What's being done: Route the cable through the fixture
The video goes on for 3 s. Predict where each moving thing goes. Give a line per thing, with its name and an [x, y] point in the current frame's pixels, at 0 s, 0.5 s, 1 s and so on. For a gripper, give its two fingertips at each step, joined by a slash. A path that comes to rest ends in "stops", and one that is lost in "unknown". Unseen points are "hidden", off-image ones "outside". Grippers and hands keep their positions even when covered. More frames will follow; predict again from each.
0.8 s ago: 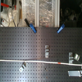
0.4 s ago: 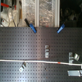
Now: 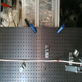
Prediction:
white cable with red marker: [41, 61] [39, 60] [38, 60] [36, 59] [34, 59] [33, 59] [34, 59]
robot gripper: outside [79, 60]/[79, 61] [76, 60]/[76, 61] [73, 59]/[73, 61] [68, 59]/[67, 60] [67, 57]/[66, 59] [68, 54]/[68, 55]

